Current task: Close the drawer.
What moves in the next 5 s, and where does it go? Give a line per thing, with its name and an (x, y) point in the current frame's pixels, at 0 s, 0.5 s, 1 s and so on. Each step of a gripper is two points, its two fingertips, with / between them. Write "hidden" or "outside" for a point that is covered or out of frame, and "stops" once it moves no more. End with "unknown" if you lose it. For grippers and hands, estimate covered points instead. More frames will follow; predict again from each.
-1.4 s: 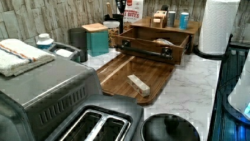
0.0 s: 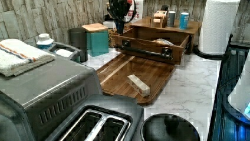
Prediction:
wooden drawer with black handle: (152, 46) (152, 46) (152, 46) (152, 46) (153, 46) (153, 46) (155, 44) (159, 40) (162, 38) stops
black robot gripper: (120, 34)/(121, 34) (127, 48)/(129, 47) (125, 53)/(126, 51) (127, 57)/(129, 56) (132, 59)/(133, 58) (136, 62)/(138, 60) (140, 59)/(141, 58) (146, 52)/(147, 51) (149, 47)/(151, 46) stops

